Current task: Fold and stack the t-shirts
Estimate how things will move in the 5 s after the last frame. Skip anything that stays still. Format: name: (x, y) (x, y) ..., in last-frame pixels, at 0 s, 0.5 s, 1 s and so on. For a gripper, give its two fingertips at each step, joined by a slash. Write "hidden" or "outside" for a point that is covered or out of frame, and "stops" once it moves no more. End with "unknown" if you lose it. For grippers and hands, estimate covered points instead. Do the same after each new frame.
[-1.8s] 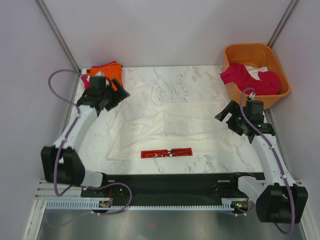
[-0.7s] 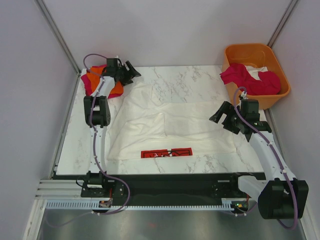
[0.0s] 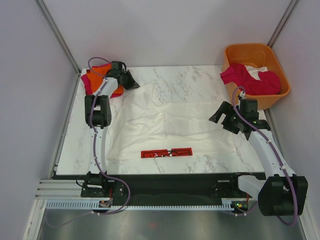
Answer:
white t-shirt with red Coca-Cola print: (167, 127) (167, 127) (167, 127) (167, 127) (168, 126) (168, 126) (170, 129) (171, 134) (171, 138) stops
robot's left gripper: (140, 87)/(140, 87) (139, 84)/(139, 84) (137, 80)/(137, 80) (136, 84)/(136, 84) (136, 85)/(136, 85) (134, 80)/(134, 80) (128, 91)/(128, 91) (123, 114)/(123, 114) (118, 125)/(118, 125) (117, 134)/(117, 134) (106, 137)/(122, 131)
robot's right gripper: (210, 119)/(223, 126) (210, 116)/(223, 124) (202, 92)/(216, 95) (215, 102)/(226, 105) (219, 103)/(219, 103) (217, 103)/(217, 103) (220, 105)/(220, 105) (222, 119)/(222, 119) (226, 127)/(226, 127) (225, 138)/(225, 138) (219, 125)/(232, 135)

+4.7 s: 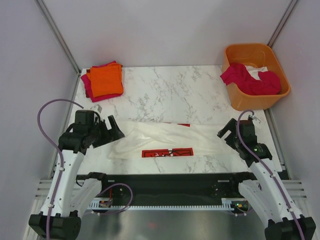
white t-shirt with red Coca-Cola print: (171, 140) (171, 140) (172, 139) (174, 136) (169, 125) (171, 121) (171, 121) (171, 121) (172, 121) (170, 122) (166, 122)
robot's left gripper: (108, 141)/(123, 135) (110, 137)/(124, 130) (116, 148)/(128, 138) (126, 144)/(129, 142) (142, 101)/(142, 101) (149, 85)/(160, 80) (134, 75)/(149, 71) (147, 150)/(161, 150) (159, 161)/(167, 160) (167, 159)/(167, 159) (158, 158)/(158, 158)
robot's right gripper: (219, 132)/(232, 143) (211, 121)/(224, 130) (199, 131)/(213, 136) (194, 129)/(209, 134) (178, 151)/(191, 153) (151, 158)/(165, 150) (182, 106)/(199, 106) (190, 147)/(205, 148) (189, 153)/(204, 154) (189, 152)/(204, 153) (178, 164)/(191, 164)

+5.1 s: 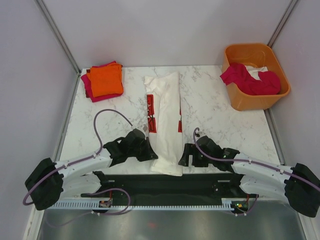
white t-shirt with red Coca-Cola print: (165, 122) (164, 124) (164, 125) (164, 125) (164, 125) (164, 125) (164, 122) (164, 114) (164, 108) (163, 105) (163, 103)
robot's left gripper: (157, 157)/(157, 157) (142, 170)/(154, 166) (140, 178)/(153, 174) (144, 177)/(154, 173) (152, 175)/(152, 175) (153, 168)/(153, 168) (150, 168)/(150, 168) (154, 144)/(154, 144) (150, 119)/(150, 119) (150, 108)/(150, 108) (144, 100)/(158, 96)
robot's right gripper: (179, 164)/(192, 164) (178, 169)/(188, 170) (177, 175)/(185, 177) (176, 174)/(183, 176) (178, 175)/(178, 175) (177, 171)/(177, 171) (179, 167)/(179, 167) (179, 139)/(179, 139) (179, 118)/(179, 118) (176, 108)/(176, 108) (169, 98)/(182, 100)

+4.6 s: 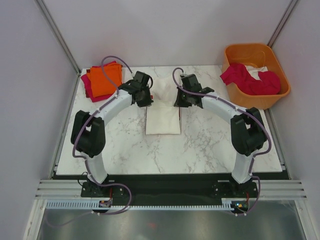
white t-shirt with red Coca-Cola print: (163, 104) (163, 102) (163, 102) (163, 102) (163, 102) (164, 108) (167, 117) (167, 118) (169, 115) (168, 113) (167, 111)
robot's left gripper: (150, 105)/(150, 105) (143, 98)/(157, 94) (135, 114)/(149, 110) (144, 129)/(155, 123) (150, 129)/(151, 129) (150, 135)/(150, 135) (149, 132)/(149, 132) (151, 127)/(151, 127) (155, 110)/(155, 110) (157, 102)/(157, 102) (156, 96)/(156, 96)
robot's right gripper: (176, 105)/(176, 105) (172, 98)/(186, 101) (174, 115)/(186, 117) (171, 125)/(181, 128) (174, 130)/(175, 130) (176, 135)/(176, 135) (181, 138)/(181, 138) (180, 129)/(180, 129) (183, 114)/(183, 114) (182, 105)/(182, 105) (181, 101)/(181, 101)

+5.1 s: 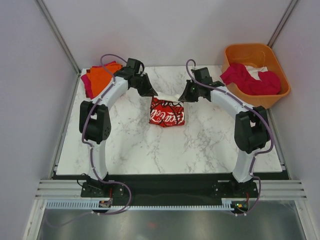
robot's left gripper: (157, 95)/(157, 95) (157, 94)/(159, 93) (148, 86)/(158, 79) (153, 103)/(164, 97) (154, 121)/(162, 114) (147, 97)/(156, 92) (159, 104)/(168, 99) (151, 100)/(162, 94) (144, 105)/(157, 100) (150, 110)/(162, 106) (161, 109)/(161, 109)
robot's right gripper: (180, 100)/(180, 100) (179, 98)/(179, 98) (180, 87)/(192, 92) (170, 107)/(171, 107) (177, 120)/(177, 121) (171, 98)/(178, 101) (180, 125)/(180, 125) (181, 129)/(181, 129) (183, 114)/(184, 115) stops

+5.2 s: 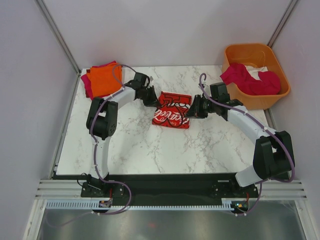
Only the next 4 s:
white t-shirt with red Coca-Cola print: (173, 110) (151, 90) (127, 77) (113, 73) (105, 72) (104, 73) (104, 76) stops
robot's left gripper: (160, 106)/(160, 106) (137, 80)/(137, 80) (121, 69)/(121, 69) (99, 67)/(99, 67) (91, 68)/(91, 68) (86, 72)/(86, 72) (81, 77)/(86, 69) (80, 87)/(86, 76) (79, 90)/(93, 79)
robot's right gripper: (185, 116)/(186, 116) (185, 115)/(186, 115) (185, 115)/(186, 116) (184, 115)/(185, 115) (184, 115)/(185, 116) (183, 116)/(184, 116) (183, 117)/(184, 117) (183, 117)/(184, 117) (168, 117)/(180, 112)

